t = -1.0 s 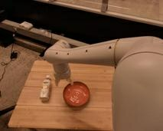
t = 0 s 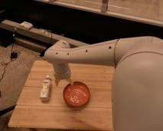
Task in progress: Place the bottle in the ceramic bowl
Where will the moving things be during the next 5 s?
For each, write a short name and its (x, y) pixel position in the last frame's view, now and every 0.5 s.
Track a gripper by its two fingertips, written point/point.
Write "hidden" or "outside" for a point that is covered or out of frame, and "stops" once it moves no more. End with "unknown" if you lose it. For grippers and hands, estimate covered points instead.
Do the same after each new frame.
robot's right gripper: (57, 86)/(73, 84) (57, 86)/(73, 84) (57, 86)/(73, 84) (57, 86)/(72, 84) (42, 88)/(58, 84) (35, 90)/(51, 85) (35, 91)/(50, 85) (37, 90)/(51, 85) (37, 93)/(51, 88) (38, 94)/(52, 89) (41, 94)/(49, 91)

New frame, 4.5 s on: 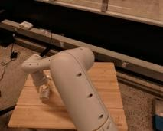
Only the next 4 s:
small white plastic bottle: (46, 89) (46, 88) (46, 86) (49, 84) (60, 80) (69, 82) (75, 86) (76, 88) (75, 91)
robot's right gripper: (38, 94)/(52, 89) (41, 94)/(49, 91) (45, 91)/(46, 91) (49, 86)/(50, 86) (62, 82)/(63, 82) (71, 83)/(73, 83) (71, 88)/(82, 87) (67, 90)/(85, 88) (67, 90)/(85, 88)

